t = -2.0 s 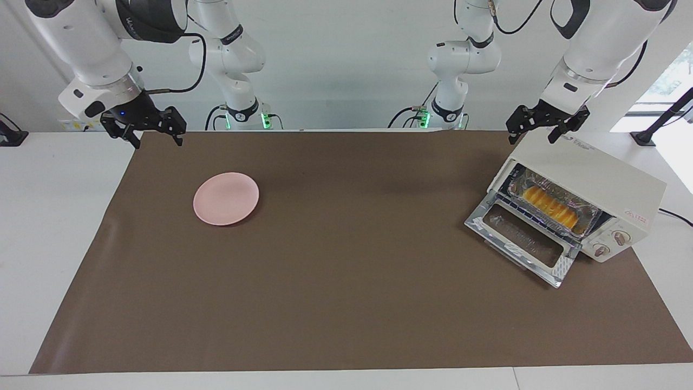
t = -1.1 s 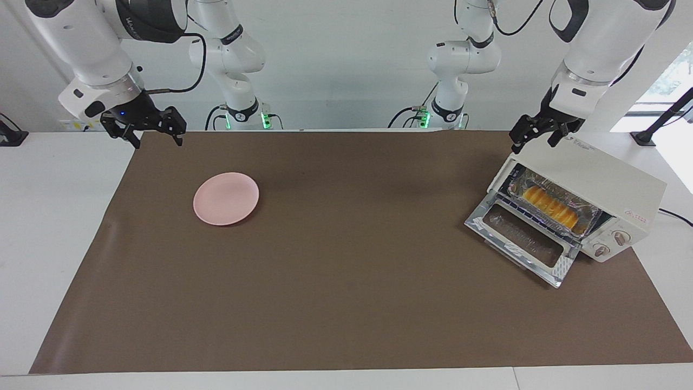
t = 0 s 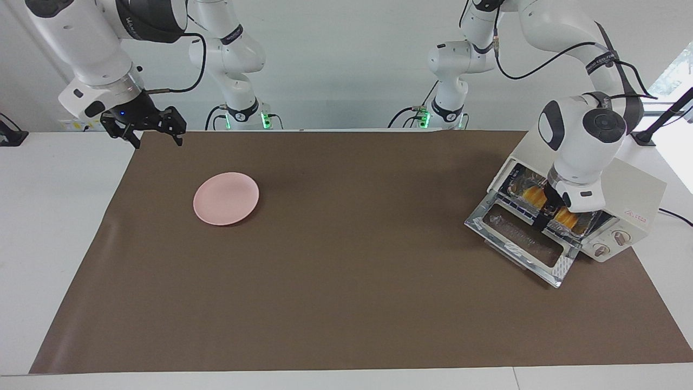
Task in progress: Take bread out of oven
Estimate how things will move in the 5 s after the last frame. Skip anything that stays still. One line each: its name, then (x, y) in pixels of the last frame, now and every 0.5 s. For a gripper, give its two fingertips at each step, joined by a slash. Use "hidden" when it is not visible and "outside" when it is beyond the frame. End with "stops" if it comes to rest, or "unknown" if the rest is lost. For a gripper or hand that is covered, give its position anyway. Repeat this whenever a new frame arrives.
foil tray: (552, 204) (552, 204) (548, 211) (493, 223) (404, 222) (383, 230) stops
yellow ridged bread: (550, 207) (550, 207) (545, 215) (486, 226) (394, 225) (376, 234) stops
robot's left gripper: (536, 228)/(552, 206) (527, 231)/(540, 211) (523, 224)/(525, 222) (469, 232)/(470, 232) (374, 217)/(375, 217) (359, 223)/(363, 223) (393, 228)/(423, 222) (507, 172)/(542, 165) (517, 139)/(553, 134) stops
robot's right gripper: (139, 145)/(178, 143) (139, 145)/(179, 143) (139, 145)/(179, 143) (139, 145)/(179, 143) (139, 145)/(179, 143) (139, 145)/(179, 143) (140, 144)/(180, 141) (141, 139)/(180, 137) (191, 150)/(228, 150) (278, 183)/(310, 186) (319, 196)/(349, 203)

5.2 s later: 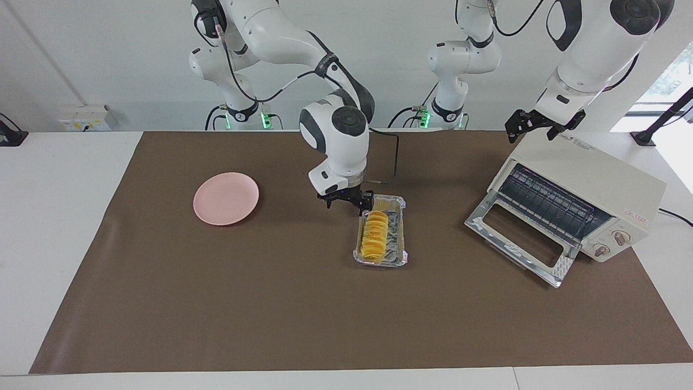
foil tray: (381, 231) (381, 231) (380, 230) (378, 230) (349, 235) (296, 248) (236, 273) (228, 278) stops
yellow ridged bread: (375, 235) (375, 235) (373, 235) (371, 234) (341, 240) (287, 253) (228, 279) (222, 285) stops
robot's right gripper: (330, 207)/(359, 214) (334, 220)/(363, 227) (332, 226)/(360, 230) (350, 227)/(357, 228) (344, 228)/(345, 228) (268, 243)/(269, 242) (210, 271)/(210, 271) (204, 277)/(205, 277) (186, 261)/(213, 255) (200, 264)/(235, 256) (210, 274)/(244, 268)

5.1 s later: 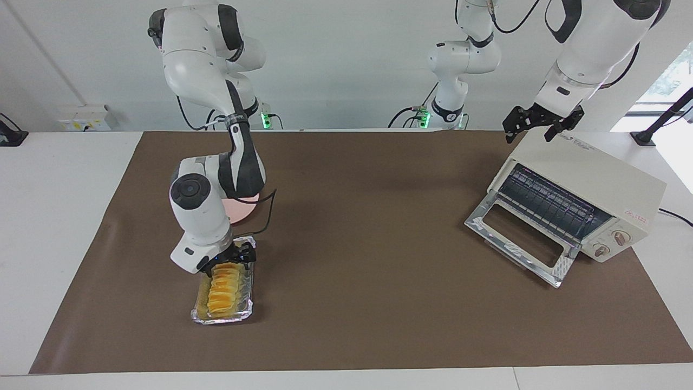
yellow ridged bread: (224, 285) (223, 283) (221, 281) (219, 276) (217, 220) (227, 198) (233, 204) stops
robot's right gripper: (211, 275)/(245, 268) (216, 277)/(238, 273) (222, 276)/(227, 276) (218, 257)/(222, 257) (217, 199)/(220, 199) (228, 182)/(230, 182) (236, 200)/(239, 199) (223, 195)/(244, 192) (184, 163)/(219, 162) (149, 126)/(190, 123) (141, 132)/(182, 129)

